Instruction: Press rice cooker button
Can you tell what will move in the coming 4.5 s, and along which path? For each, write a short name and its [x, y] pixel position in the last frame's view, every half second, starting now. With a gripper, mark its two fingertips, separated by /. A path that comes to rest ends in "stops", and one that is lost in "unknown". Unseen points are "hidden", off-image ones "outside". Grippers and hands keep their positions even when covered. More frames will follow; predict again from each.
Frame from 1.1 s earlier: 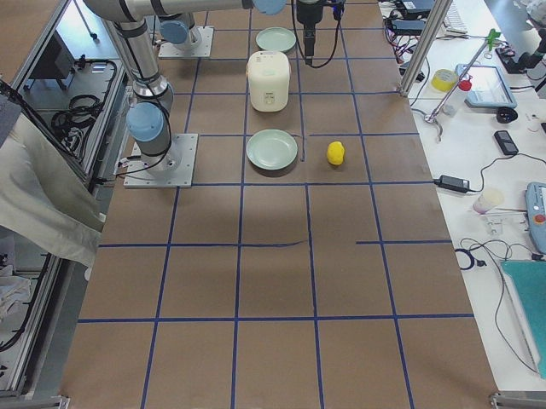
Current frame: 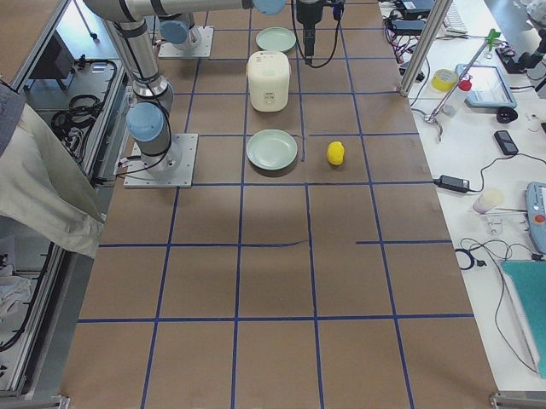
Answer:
cream rice cooker lid: [268, 64] [268, 64] [268, 64] [268, 64] [268, 64] [268, 64] [268, 62] [268, 56] [268, 50] [269, 37]
black robot gripper: [309, 65]/[309, 63] [305, 66]/[305, 65] [298, 68]/[298, 66] [286, 69]/[286, 67] [275, 70]/[275, 69] [271, 72]/[271, 70] [273, 72]/[273, 71] [282, 70]/[282, 68] [290, 67]/[290, 65] [304, 68]/[304, 66]

